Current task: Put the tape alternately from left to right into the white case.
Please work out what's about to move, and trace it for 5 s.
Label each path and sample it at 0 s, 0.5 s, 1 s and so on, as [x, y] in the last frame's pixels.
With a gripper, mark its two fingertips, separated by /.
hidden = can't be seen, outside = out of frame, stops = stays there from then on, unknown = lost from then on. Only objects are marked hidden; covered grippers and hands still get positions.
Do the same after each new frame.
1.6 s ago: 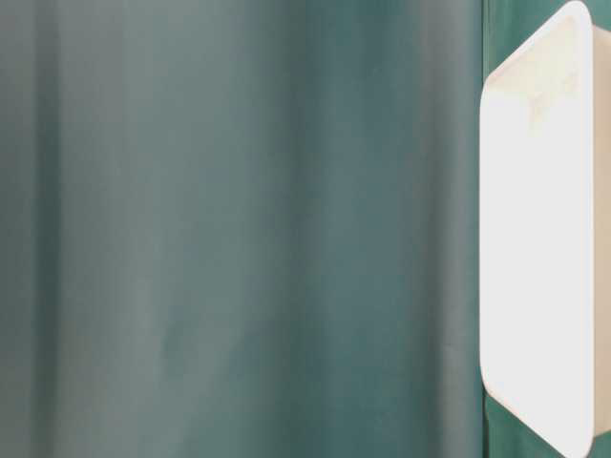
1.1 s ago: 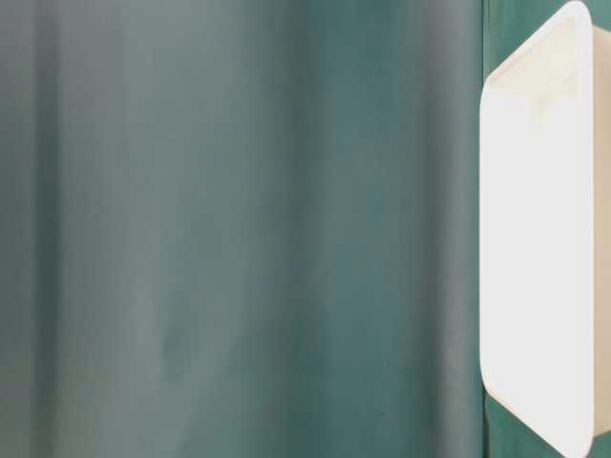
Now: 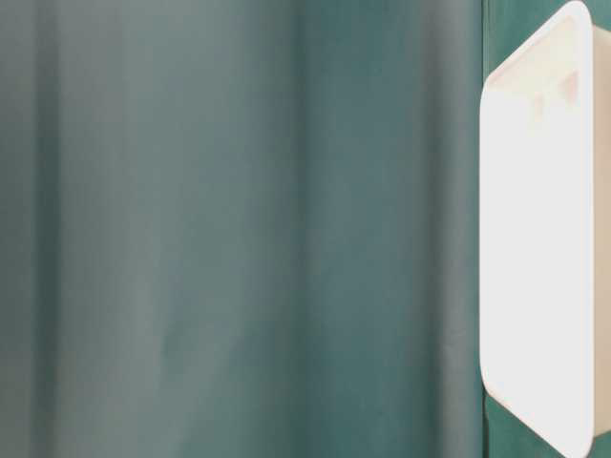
right gripper: outside outside [389, 69]/[412, 37] [465, 113]/[500, 88] [501, 98]/[540, 73] [554, 67]/[583, 41] [604, 62]/[609, 33] [609, 68]/[609, 41] [609, 63]/[609, 39] [609, 66]/[609, 44] [609, 72]/[609, 62]

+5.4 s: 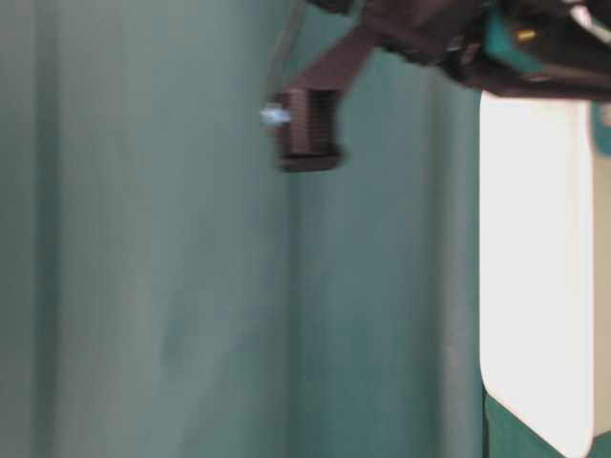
green tape roll: [607, 113] [546, 134] [537, 126] [534, 120] [551, 116] [569, 113] stops
right gripper: [609, 95]/[609, 88] [560, 135]/[586, 130] [549, 131]/[572, 129] [541, 128]/[562, 129] [547, 126]/[567, 128] [553, 124]/[573, 127] [546, 126]/[561, 128] [483, 148]/[515, 140] [500, 136]/[548, 113] [532, 116]/[584, 89] [546, 113]/[602, 85]

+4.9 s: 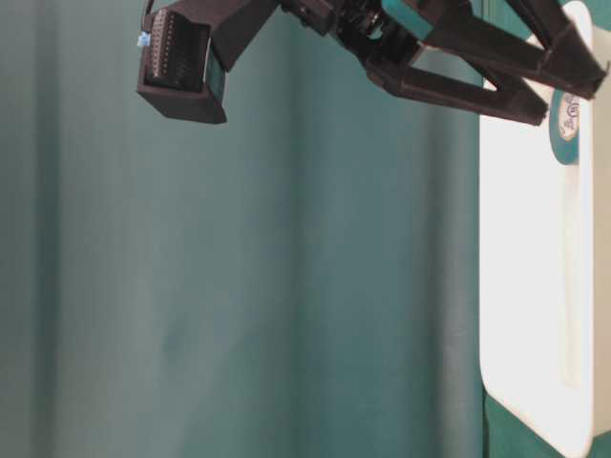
right gripper: [544, 115]/[600, 88] [554, 105]/[609, 75] [553, 108]/[609, 77] [557, 104]/[609, 73] [569, 92]/[609, 59] [581, 80]/[609, 43] stops
left gripper: outside [609, 382]/[609, 425] [609, 395]/[609, 440] [609, 379]/[609, 421] [609, 339]/[609, 367] [609, 329]/[609, 355] [609, 320]/[609, 345] [609, 311]/[609, 333] [609, 305]/[609, 320] [609, 332]/[609, 341] [602, 377]/[604, 387]

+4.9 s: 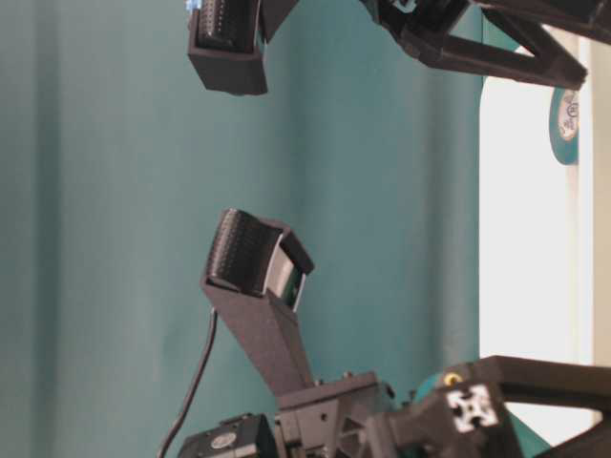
yellow tape roll: hidden [568, 335] [517, 306] [483, 270] [493, 245] [521, 234] [537, 233] stops
right gripper: [584, 79]/[609, 42] [584, 79]/[609, 42] [580, 85]/[609, 49] [576, 92]/[609, 57] [572, 97]/[609, 63] [567, 105]/[609, 72] [572, 100]/[609, 67] stops
left gripper: [609, 384]/[609, 393] [572, 352]/[580, 363] [508, 311]/[513, 320] [479, 274]/[477, 280] [489, 248]/[482, 252] [505, 235]/[490, 239] [505, 230]/[486, 233] [505, 247]/[493, 251] [517, 309]/[542, 331] [530, 368]/[586, 407] [543, 406]/[602, 454]

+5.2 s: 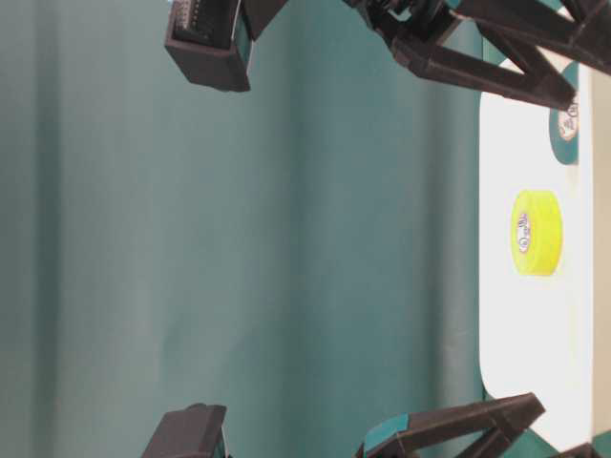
white tape roll: hidden hidden hidden hidden hidden hidden hidden hidden [576, 233] [554, 227] [517, 217]
right gripper: [572, 100]/[609, 67] [593, 138]/[609, 109] [607, 162]/[609, 135] [609, 190]/[609, 164] [609, 194]/[609, 170] [609, 194]/[609, 171] [609, 201]/[609, 188] [603, 211]/[609, 201] [594, 221]/[609, 212] [568, 224]/[588, 220] [530, 222]/[551, 227]
left gripper: [541, 404]/[599, 450] [547, 408]/[605, 456] [549, 410]/[608, 456] [553, 414]/[609, 456] [555, 416]/[609, 456] [555, 416]/[609, 456] [558, 418]/[609, 456] [560, 420]/[609, 456] stops

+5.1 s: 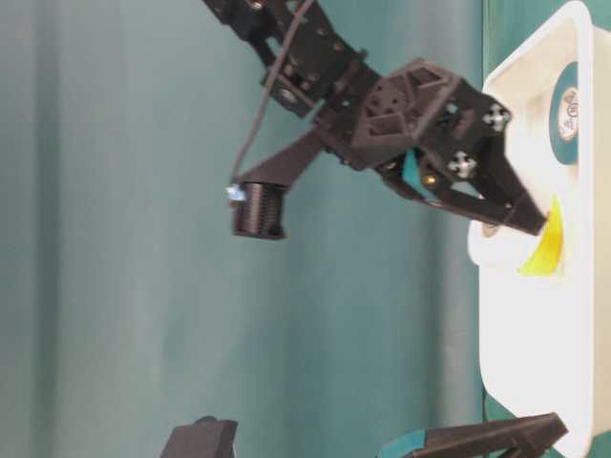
white tape roll: [510, 216] [533, 225] [522, 234] [565, 227] stops
right gripper: [523, 221]/[543, 228] [549, 228]/[568, 233] [537, 239]/[556, 245] [537, 237]/[566, 248] [528, 238]/[558, 250] [523, 219]/[565, 218] [527, 187]/[587, 163] [568, 150]/[609, 118] stops
left gripper: [564, 423]/[609, 456] [561, 420]/[609, 456] [561, 420]/[609, 456] [561, 420]/[609, 456] [561, 420]/[609, 456] [562, 420]/[609, 456] [562, 421]/[609, 456] [565, 422]/[609, 456] [609, 406]/[609, 456] [609, 401]/[609, 448] [609, 396]/[609, 441]

